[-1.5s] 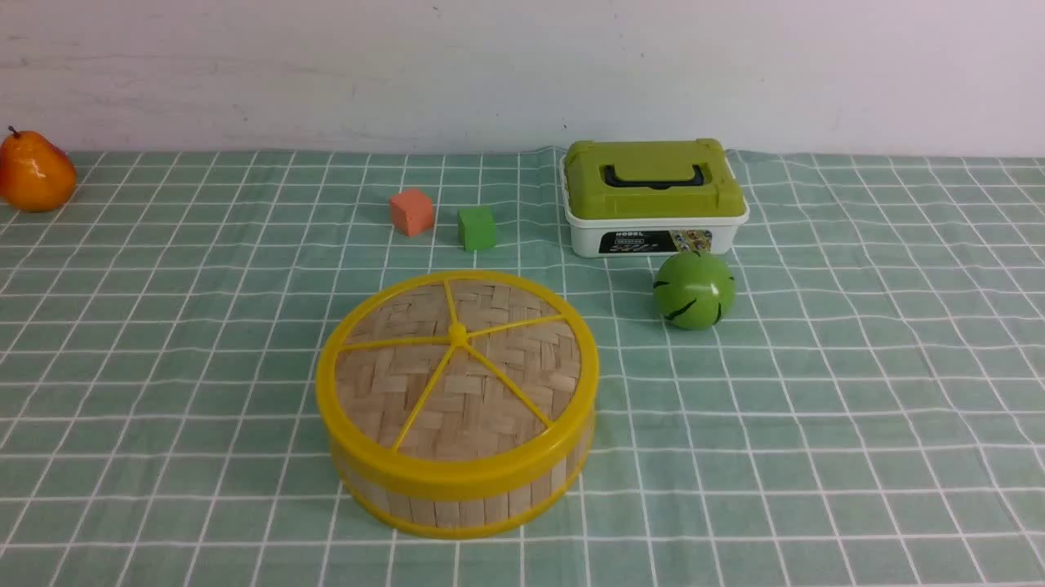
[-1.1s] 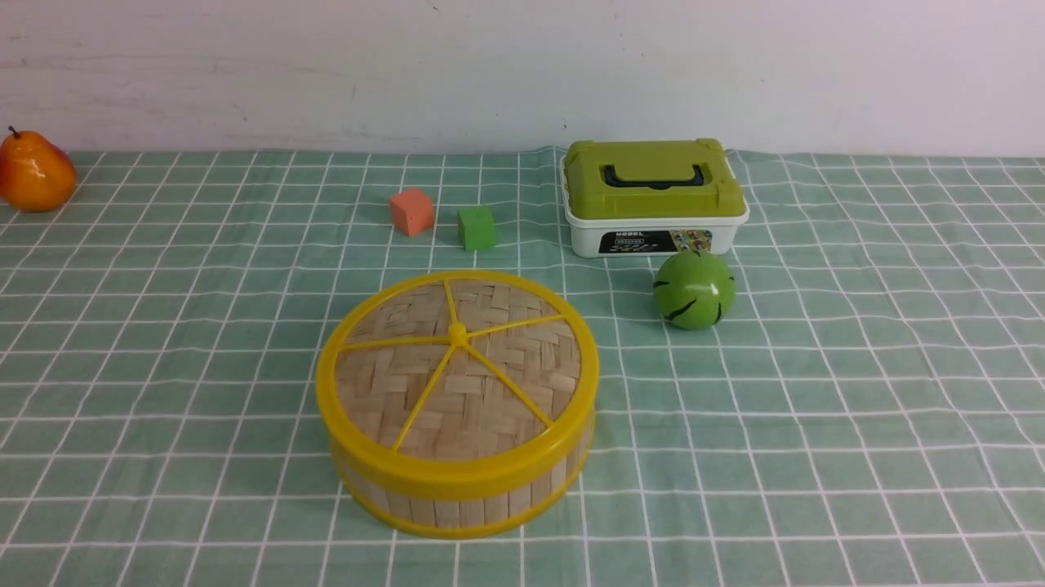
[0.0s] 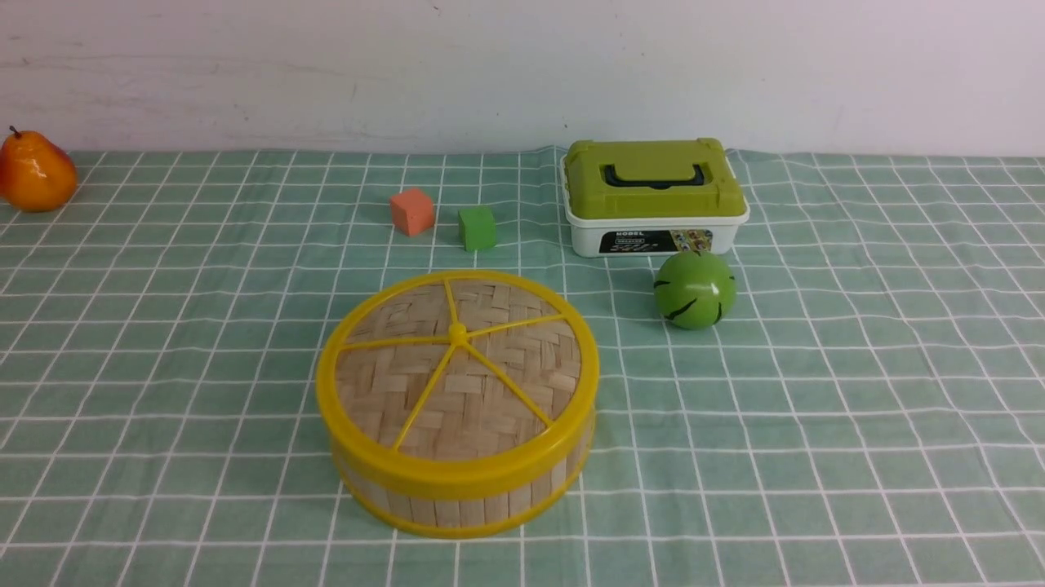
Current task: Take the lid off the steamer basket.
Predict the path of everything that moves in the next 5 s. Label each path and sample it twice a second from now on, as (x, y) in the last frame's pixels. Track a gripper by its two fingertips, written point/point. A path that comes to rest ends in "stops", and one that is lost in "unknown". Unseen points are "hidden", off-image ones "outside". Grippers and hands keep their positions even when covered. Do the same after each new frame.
woven steamer lid with yellow rim: (457, 380) (457, 380) (457, 380) (457, 380) (457, 380) (457, 380) (457, 380) (463, 375) (556, 340) (828, 319) (783, 447)
robot's right gripper: outside outside outside outside (1038, 381)/(1040, 379) (689, 308)/(693, 304) (434, 324)/(473, 282) (437, 346)/(462, 321) (500, 248)/(510, 239) (834, 272)/(846, 266) (772, 397)/(785, 391)

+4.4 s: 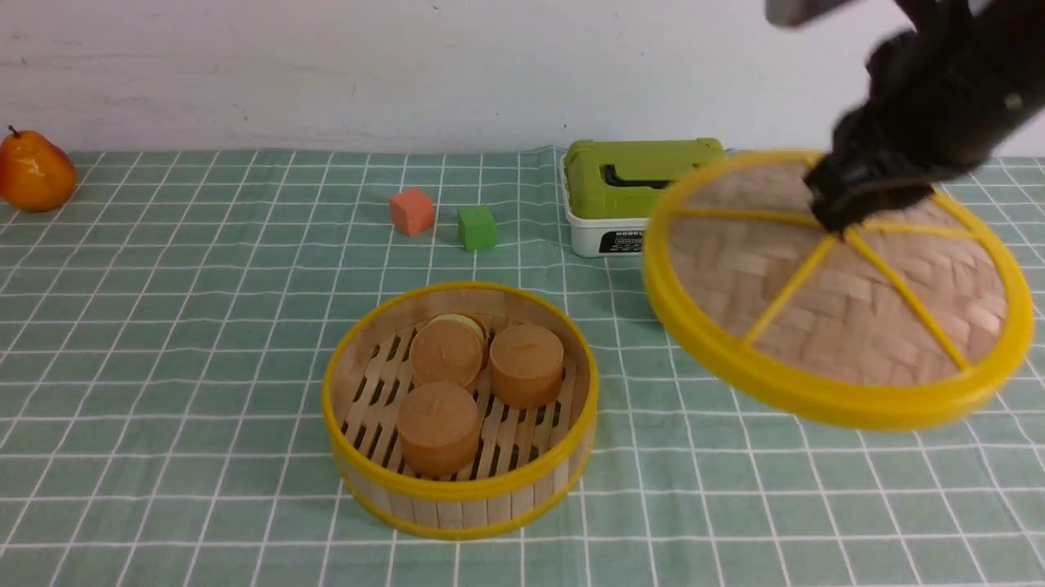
woven steamer lid with yellow rim: (838, 287) (787, 448) (767, 444) stops
robot's right gripper: (812, 207)/(824, 201) (781, 400)/(792, 396) (775, 362)/(818, 344) outside outside outside outside outside outside stops

